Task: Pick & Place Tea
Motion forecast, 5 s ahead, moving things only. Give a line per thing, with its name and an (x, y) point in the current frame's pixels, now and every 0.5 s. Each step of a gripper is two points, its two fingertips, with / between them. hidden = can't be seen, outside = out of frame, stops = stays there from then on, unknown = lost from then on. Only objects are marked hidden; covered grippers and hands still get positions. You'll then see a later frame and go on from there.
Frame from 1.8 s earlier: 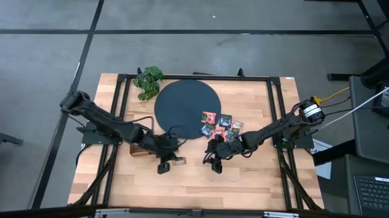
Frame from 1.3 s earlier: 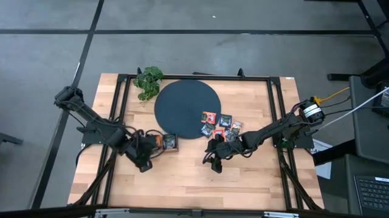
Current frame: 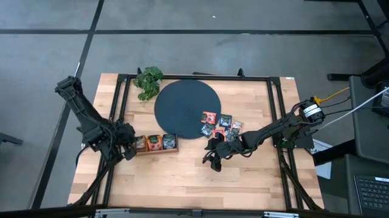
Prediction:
beige tea packet: hidden hidden hidden hidden hidden hidden hidden (212, 157) (205, 165) stops
robot's left gripper: (138, 139)/(138, 139) (137, 141)/(137, 141) (136, 141)/(137, 142) (143, 142)/(144, 144) (167, 147)/(167, 148) (182, 148)/(182, 149) (188, 147)/(188, 148) (191, 154)/(191, 155) (201, 163)/(201, 163) (200, 160)/(200, 160) (200, 168)/(200, 168)
robot's right gripper: (203, 159)/(205, 150) (203, 159)/(205, 150) (203, 159)/(205, 150) (203, 159)/(205, 150) (212, 153)/(215, 145) (222, 146)/(222, 146) (223, 148)/(223, 148) (215, 160)/(215, 160) (207, 166)/(207, 166) (210, 169)/(210, 168) (216, 168)/(216, 168)

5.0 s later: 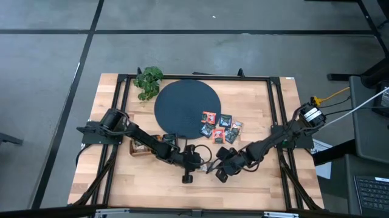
beige tea packet: (204, 166) (204, 166) (204, 166) (204, 166) (204, 166) (203, 167) (201, 169) (200, 171) (199, 171) (196, 165) (191, 159)
robot's left gripper: (200, 168)/(200, 168) (199, 168)/(199, 168) (199, 167)/(199, 167) (200, 167)/(200, 167) (200, 167)/(200, 167) (200, 168)/(200, 169) (203, 164)/(203, 168) (202, 165)/(202, 171) (202, 170)/(202, 170) (198, 163)/(198, 163) (188, 153)/(188, 153)
robot's right gripper: (216, 168)/(216, 168) (214, 172)/(217, 168) (211, 169)/(216, 164) (210, 169)/(214, 165) (207, 169)/(209, 167) (208, 168)/(208, 167) (208, 171)/(208, 171) (203, 173)/(203, 173) (203, 173)/(203, 172) (204, 178)/(204, 173) (195, 164)/(195, 158)

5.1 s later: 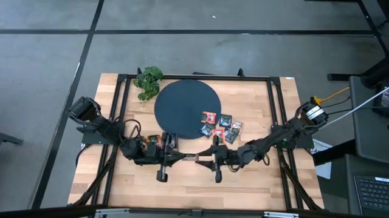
beige tea packet: (190, 157) (194, 155) (196, 154) (194, 162) (196, 165) (196, 165) (193, 167) (176, 164) (151, 155) (136, 151) (138, 148)
robot's left gripper: (186, 155)/(186, 155) (188, 152)/(188, 152) (191, 151)/(191, 152) (193, 158)/(192, 161) (195, 161)/(194, 167) (195, 162)/(194, 167) (194, 165)/(194, 165) (178, 164)/(178, 164) (148, 153)/(148, 153) (135, 146)/(135, 146) (136, 145)/(136, 145)
robot's right gripper: (195, 162)/(195, 156) (196, 162)/(195, 155) (194, 156)/(194, 155) (197, 163)/(197, 162) (201, 168)/(201, 167) (199, 167)/(199, 167) (199, 166)/(199, 164) (200, 168)/(200, 162) stops

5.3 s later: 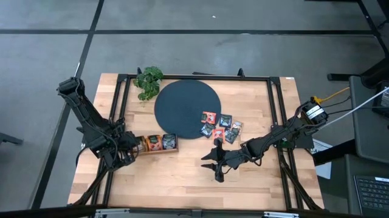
orange tea packet: (219, 136) (219, 136) (219, 136) hidden hidden (213, 140) (210, 156) (210, 158) stops
robot's left gripper: (136, 145)/(136, 145) (136, 142)/(138, 146) (150, 143)/(151, 147) (170, 156)/(171, 161) (188, 168)/(188, 173) (191, 166)/(190, 171) (196, 163)/(195, 168) (209, 166)/(209, 171) (208, 154)/(209, 158) (204, 156)/(204, 159) (202, 161)/(202, 161)
robot's right gripper: (201, 166)/(201, 160) (201, 165)/(202, 159) (206, 147)/(209, 142) (216, 135)/(216, 135) (220, 131)/(220, 131) (218, 136)/(218, 136) (210, 154)/(210, 154) (213, 161)/(213, 161) (217, 163)/(217, 163) (218, 163)/(218, 162) (222, 168)/(223, 166)

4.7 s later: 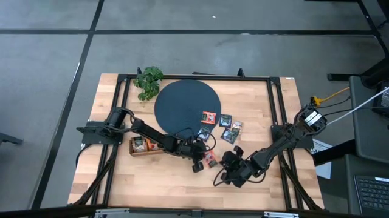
orange tea packet: (210, 159) (211, 162) (210, 162) (210, 162) (209, 163) (205, 166) (202, 165) (200, 163) (197, 158) (191, 150) (188, 145)
robot's left gripper: (203, 157)/(204, 159) (202, 161)/(202, 162) (203, 161)/(203, 161) (204, 160)/(204, 160) (205, 160)/(205, 161) (203, 157)/(203, 162) (201, 157)/(201, 165) (201, 162)/(201, 163) (196, 161)/(196, 161) (192, 147)/(192, 147) (191, 146)/(191, 146)
robot's right gripper: (220, 163)/(220, 163) (220, 167)/(223, 163) (214, 168)/(219, 162) (215, 165)/(216, 163) (214, 165)/(214, 164) (211, 167)/(211, 167) (206, 166)/(206, 166) (205, 164)/(205, 163) (211, 162)/(212, 158) (198, 162)/(199, 157) (189, 152)/(190, 146)

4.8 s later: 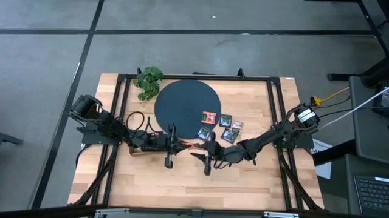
orange tea packet: (188, 145) (188, 145) (190, 147) (195, 161) (201, 168) (199, 167) (195, 166) (194, 166) (185, 160) (168, 149) (162, 147)
robot's left gripper: (191, 145)/(191, 145) (190, 145)/(190, 145) (190, 145)/(190, 146) (192, 152)/(192, 154) (195, 160)/(194, 162) (197, 161)/(196, 163) (196, 161)/(196, 163) (195, 162)/(195, 162) (187, 158)/(187, 158) (167, 148)/(167, 149) (153, 143)/(153, 143)
robot's right gripper: (191, 154)/(192, 148) (188, 152)/(189, 147) (189, 150)/(189, 149) (194, 164)/(194, 164) (205, 173)/(205, 173) (203, 171)/(203, 171) (198, 169)/(198, 169) (198, 169)/(198, 168) (200, 167)/(201, 165) (199, 166)/(199, 163) (199, 163)/(199, 160)

